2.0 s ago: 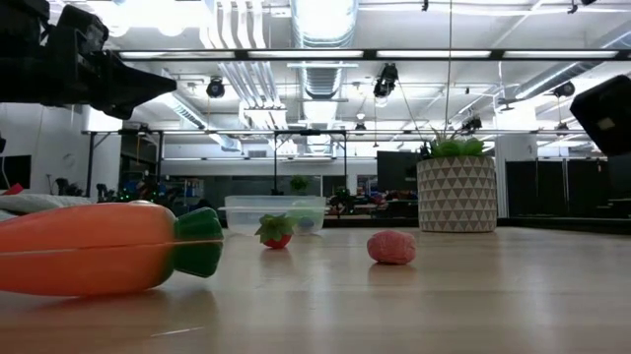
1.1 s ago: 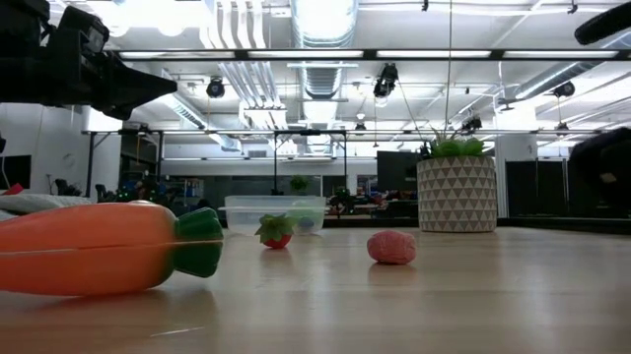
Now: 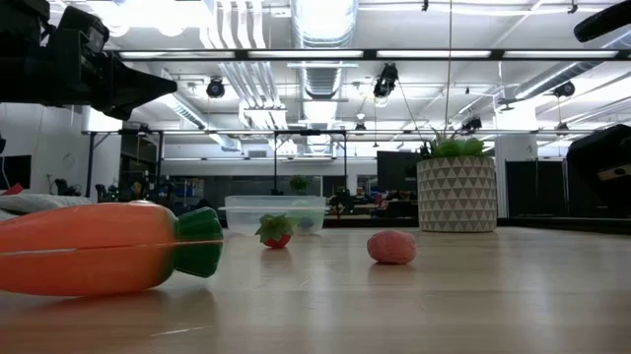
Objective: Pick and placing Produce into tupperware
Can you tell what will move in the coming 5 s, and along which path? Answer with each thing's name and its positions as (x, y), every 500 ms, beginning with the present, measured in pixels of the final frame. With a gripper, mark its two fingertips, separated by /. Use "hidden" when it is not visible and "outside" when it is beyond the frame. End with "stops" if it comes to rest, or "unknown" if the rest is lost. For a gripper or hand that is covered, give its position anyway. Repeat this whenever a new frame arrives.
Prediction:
green toy vegetable: hidden (586, 130) (392, 61) (347, 104) (301, 147) (265, 182) (266, 185) (269, 194) (287, 214) stops
robot's left gripper: (172, 101)/(172, 101) (173, 103)/(173, 103) (174, 108)/(174, 108) (174, 90)/(174, 90) stops
robot's right gripper: outside (589, 130)/(528, 148) (372, 60)/(364, 75) (291, 96)/(293, 106) (253, 152)/(258, 158) (248, 179)/(254, 184) (248, 177)/(255, 183) (247, 165)/(254, 173) (269, 69)/(271, 82) outside (381, 36)/(358, 55)

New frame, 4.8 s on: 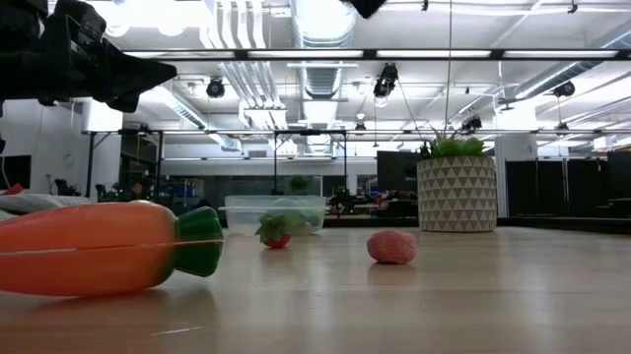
pink toy fruit: (391, 247) (391, 247) (391, 247) (391, 247) (391, 247) (390, 246) (373, 229) (299, 152) (259, 107) (273, 135) (290, 178)
robot's right gripper: outside (389, 74)/(365, 94) (389, 102)/(364, 124) (387, 181)/(358, 193) (401, 249)/(372, 250) (398, 258)/(377, 258) (385, 251)/(379, 251) (281, 131)/(276, 132) (245, 94)/(243, 94) (278, 130)/(277, 131) (292, 184)/(292, 185)

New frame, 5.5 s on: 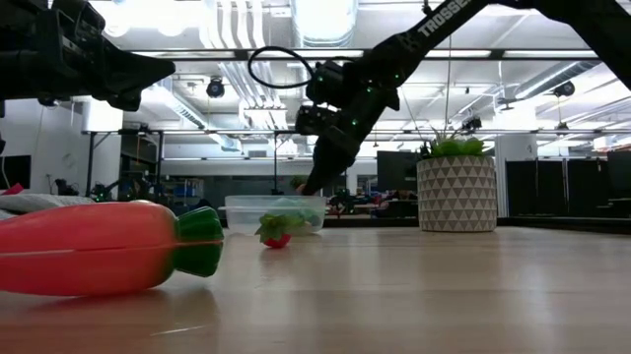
pink toy fruit: (304, 190) (307, 200) (310, 210) (313, 216) stops
robot's left gripper: (171, 82)/(171, 82) (171, 82)/(171, 82) (171, 81)/(171, 81) (170, 76)/(170, 76) (170, 76)/(170, 76) (171, 77)/(171, 77) (171, 80)/(171, 79) (187, 68)/(194, 60) (207, 85)/(215, 87) (208, 166)/(211, 168) (193, 209)/(193, 216)
robot's right gripper: (305, 194)/(304, 194) (305, 192)/(304, 194) (316, 79)/(313, 85) outside/(385, 0) (457, 36)/(450, 41) (495, 33)/(488, 38) (495, 60)/(489, 64) stops

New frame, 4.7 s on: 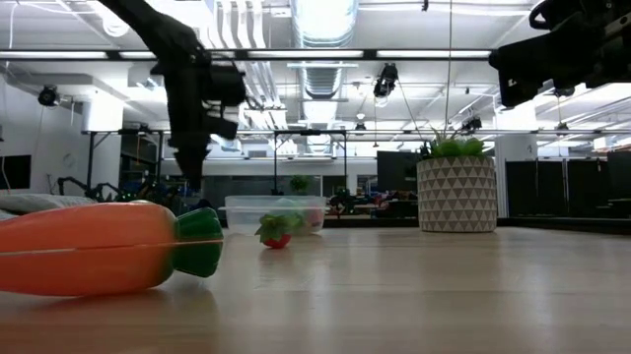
small dark red berry: hidden hidden hidden hidden hidden hidden hidden hidden (213, 182) (254, 144) (261, 179)
robot's left gripper: (199, 193)/(200, 196) (197, 213)/(195, 221) (204, 223)/(197, 232) (201, 230)/(194, 239) (201, 229)/(194, 238) (200, 231)/(194, 237) (199, 233)/(198, 234) (195, 232)/(195, 232) (209, 205)/(209, 205) (264, 121)/(264, 121) (266, 178)/(266, 178)

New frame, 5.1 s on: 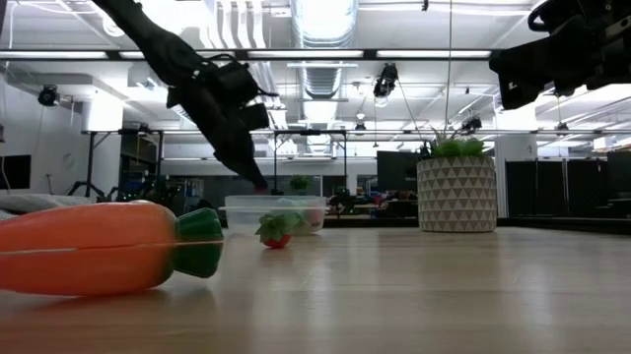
small dark red berry: (260, 190) (263, 197) (273, 221) (273, 221) (273, 221) (273, 221) hidden hidden hidden hidden hidden
robot's left gripper: (265, 185)/(265, 185) (264, 188)/(264, 187) (272, 159)/(269, 156) (295, 82)/(284, 90) (302, 134)/(282, 151) (293, 146)/(281, 139) (293, 197)/(278, 199) (298, 218)/(281, 227) (296, 231)/(280, 243) (297, 233)/(283, 243) (296, 235)/(288, 240)

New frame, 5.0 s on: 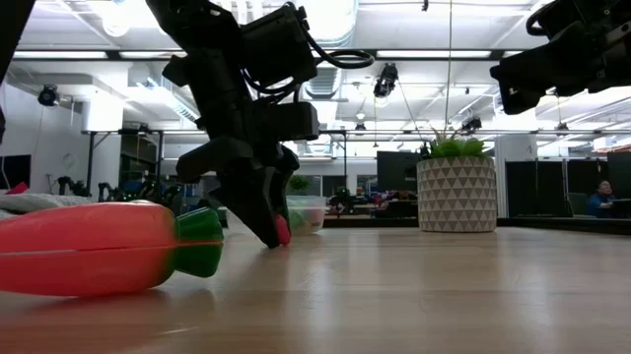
toy strawberry with green leaves: (278, 229) (278, 229) (275, 198) (271, 167) (257, 176) (252, 197) (258, 219) stops
robot's left gripper: (296, 235)/(288, 240) (295, 235)/(289, 239) (303, 187)/(297, 190) (281, 172)/(278, 175) (259, 188)/(258, 191) (255, 191)/(255, 195) (257, 169)/(255, 172) (248, 92)/(238, 88) (204, 156)/(171, 144) (186, 194)/(125, 199) (176, 233)/(110, 246)

